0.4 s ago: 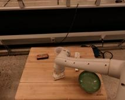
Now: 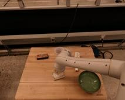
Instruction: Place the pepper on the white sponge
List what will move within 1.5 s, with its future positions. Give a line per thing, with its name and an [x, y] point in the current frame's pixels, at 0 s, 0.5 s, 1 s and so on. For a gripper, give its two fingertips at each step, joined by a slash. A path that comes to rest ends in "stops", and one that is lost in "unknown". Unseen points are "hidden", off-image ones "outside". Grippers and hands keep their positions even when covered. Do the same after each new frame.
robot's right gripper: [58, 75]/[55, 74] [58, 75]/[56, 74] [61, 76]/[53, 72] [60, 76]/[55, 73]

